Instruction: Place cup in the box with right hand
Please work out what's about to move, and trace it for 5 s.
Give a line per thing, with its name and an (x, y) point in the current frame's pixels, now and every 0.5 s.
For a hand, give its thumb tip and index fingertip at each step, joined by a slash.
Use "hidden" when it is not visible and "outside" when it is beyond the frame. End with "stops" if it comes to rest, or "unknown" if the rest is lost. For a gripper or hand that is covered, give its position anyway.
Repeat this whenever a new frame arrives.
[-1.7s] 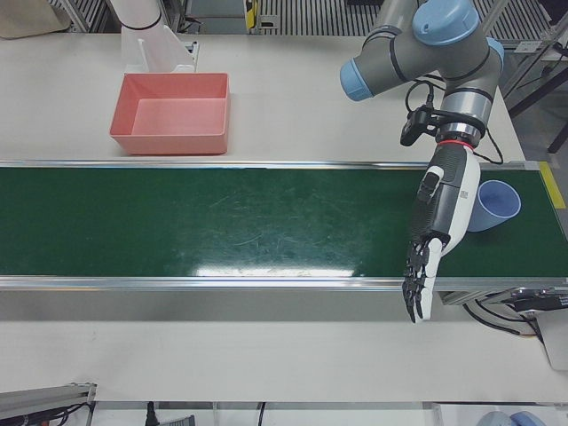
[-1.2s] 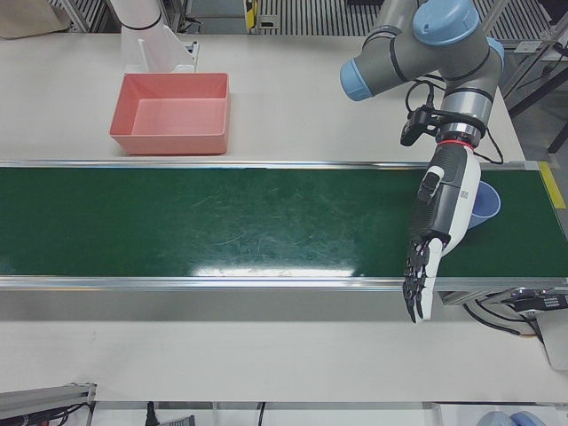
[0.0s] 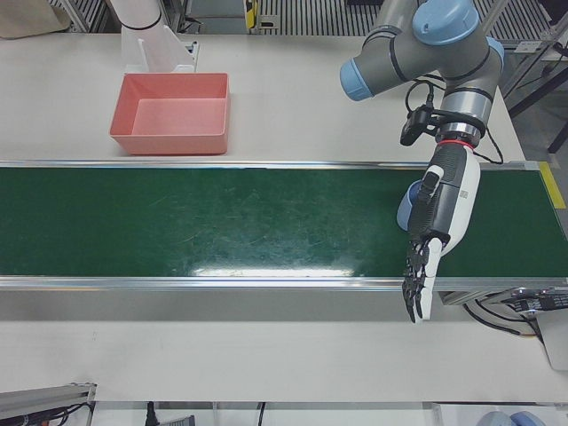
blue plastic cup: (421, 205) (400, 205) (380, 205) (360, 205) (339, 205) (318, 204) (297, 204) (275, 204) (253, 204) (231, 204) (210, 204)

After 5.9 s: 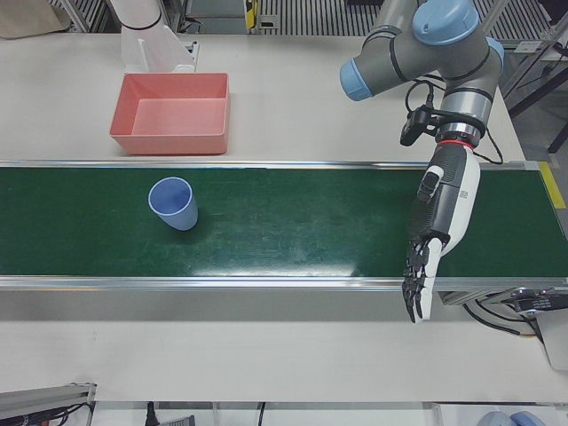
blue plastic cup: (174, 203) (153, 203) (132, 203) (110, 203) (88, 203) (67, 203) (47, 203) (27, 202) (10, 202) hidden hidden

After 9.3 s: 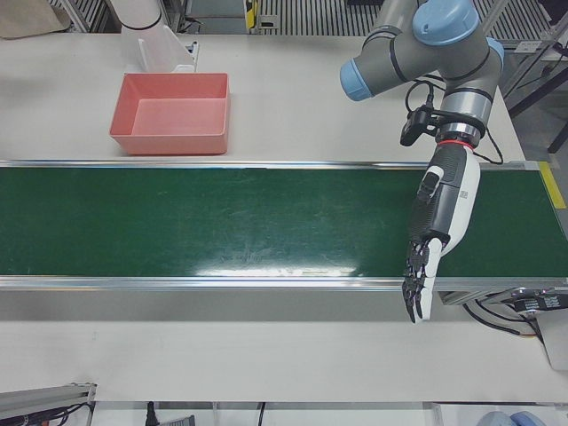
blue plastic cup: hidden hidden (41, 56) (71, 68) (94, 75) (107, 78) (145, 96) (187, 117) (201, 124) stops
left robot hand: outside outside (59, 36)/(66, 68) (90, 52)/(97, 83) (111, 61)/(120, 86) (120, 63)/(131, 79) outside outside outside outside outside

